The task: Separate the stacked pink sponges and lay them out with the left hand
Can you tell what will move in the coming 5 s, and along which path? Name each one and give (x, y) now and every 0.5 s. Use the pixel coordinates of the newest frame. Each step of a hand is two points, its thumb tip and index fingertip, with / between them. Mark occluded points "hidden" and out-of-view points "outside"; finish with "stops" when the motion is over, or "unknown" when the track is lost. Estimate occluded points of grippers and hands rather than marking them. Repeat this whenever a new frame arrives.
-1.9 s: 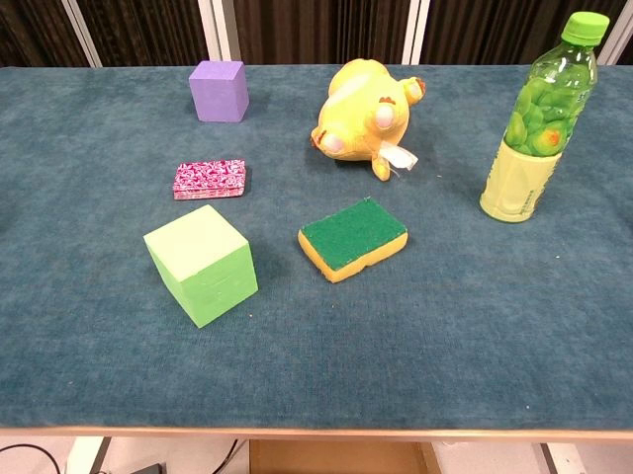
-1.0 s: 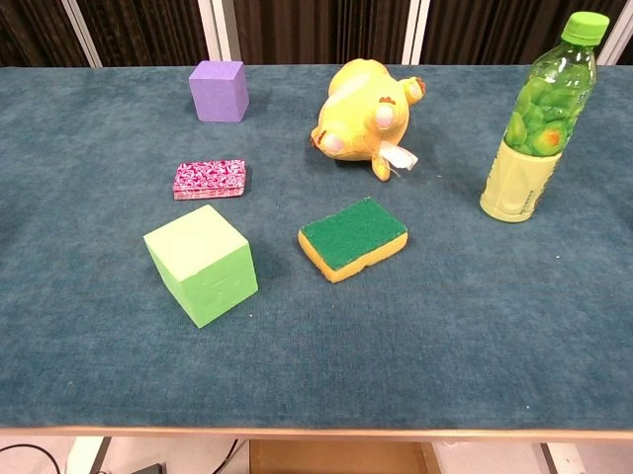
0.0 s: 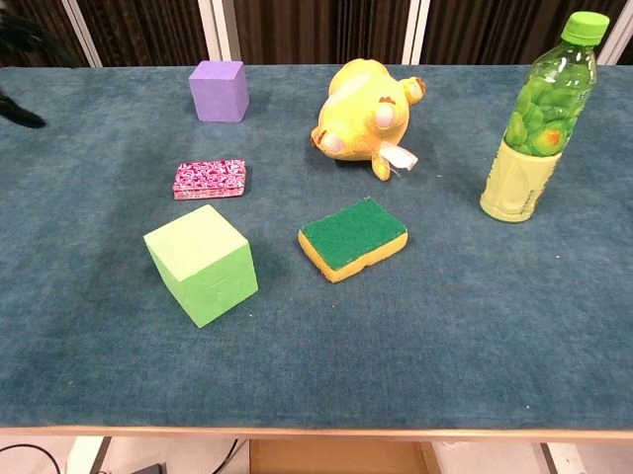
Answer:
pink patterned sponge: (210, 176) (210, 176) (210, 176) (210, 177) (210, 178) (208, 175) (206, 169) (206, 166) (212, 161) (237, 155) (273, 174)
left robot hand: (43, 123)/(76, 65) (170, 179)/(194, 134) (190, 190)/(209, 151) (200, 194)/(216, 159) (206, 198)/(219, 164) (204, 195)/(217, 161) (202, 187)/(216, 154) (201, 183)/(215, 151) (207, 178)/(222, 146) (234, 174)/(246, 141) (270, 192)/(282, 159)

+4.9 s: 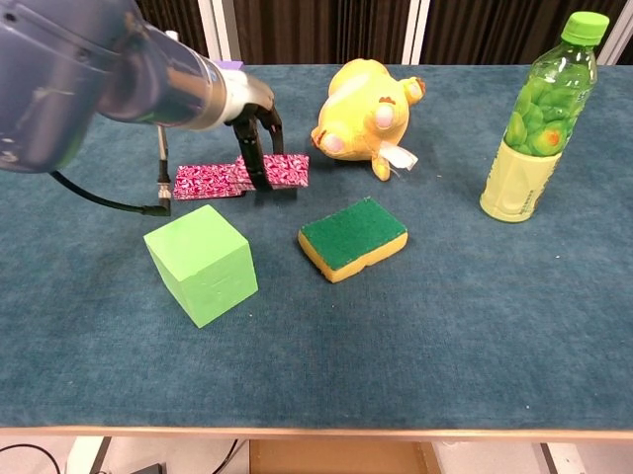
pink patterned sponge: (269, 172) (288, 182) (291, 189) (292, 195) stops
left robot hand: (266, 190)/(279, 157) (284, 199)/(296, 166) (286, 208)/(298, 173) (285, 215)/(298, 177) (277, 197)/(292, 156) (209, 175)/(224, 137) (196, 193)/(210, 159) (199, 197)/(212, 165) stops

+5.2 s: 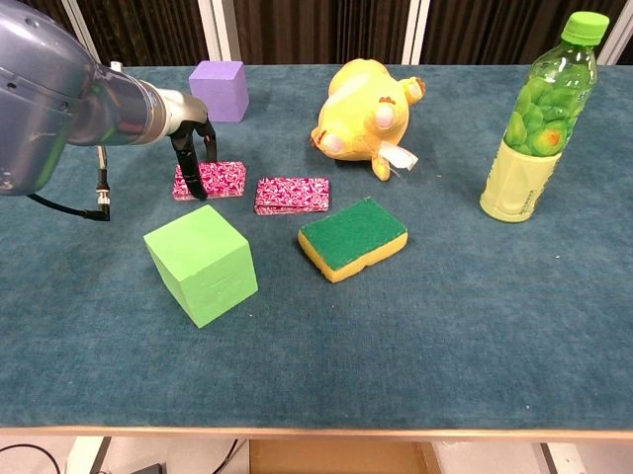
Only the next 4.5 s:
pink patterned sponge: (210, 177) (210, 177) (210, 175) (212, 164) (228, 131) (258, 131) (274, 143) (275, 148) stops
left robot hand: (202, 198)/(212, 164) (201, 197)/(212, 163) (201, 194)/(212, 161) (203, 181)/(215, 149) (220, 148)/(231, 116) (251, 147)/(260, 116) (268, 158)/(277, 128) (267, 162)/(278, 129) (267, 142)/(282, 99) (271, 111)/(290, 57)

